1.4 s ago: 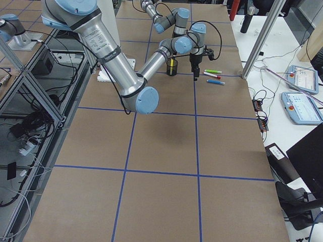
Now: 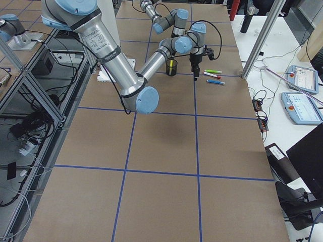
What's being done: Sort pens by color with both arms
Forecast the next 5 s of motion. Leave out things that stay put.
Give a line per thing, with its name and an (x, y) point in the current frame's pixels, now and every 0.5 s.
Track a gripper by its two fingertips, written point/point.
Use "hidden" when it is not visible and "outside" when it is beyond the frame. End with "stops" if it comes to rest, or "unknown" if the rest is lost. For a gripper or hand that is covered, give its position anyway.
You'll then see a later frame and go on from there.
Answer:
yellow marker pen: (172, 64) (172, 62) (172, 59) hidden hidden hidden (216, 51) (216, 59) (212, 65) stops
robot's left gripper: (172, 60)/(172, 60) (172, 59)/(172, 60) (172, 57)/(172, 57) (178, 48)/(178, 49) (188, 39)/(188, 39) (202, 40)/(203, 40) (214, 45)/(215, 45) (212, 55)/(212, 55) (210, 57)/(211, 58) (209, 55)/(211, 58) (206, 47)/(206, 52)

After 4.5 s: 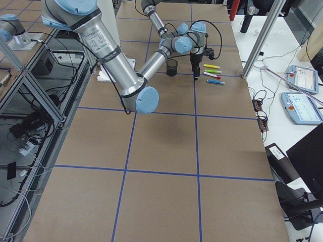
robot's left gripper: (209, 55)/(211, 58) (206, 47)/(206, 52) (201, 23)/(199, 30) (202, 3)/(198, 9) outside outside outside stops
robot's right gripper: (193, 72)/(196, 80) (195, 73)/(198, 82) (196, 85)/(200, 95) (193, 112)/(199, 125) (182, 143)/(186, 159) (172, 160)/(173, 179) (173, 160)/(174, 178) (174, 159)/(174, 178) (174, 158)/(174, 176) (174, 156)/(175, 175) (176, 152)/(178, 170)

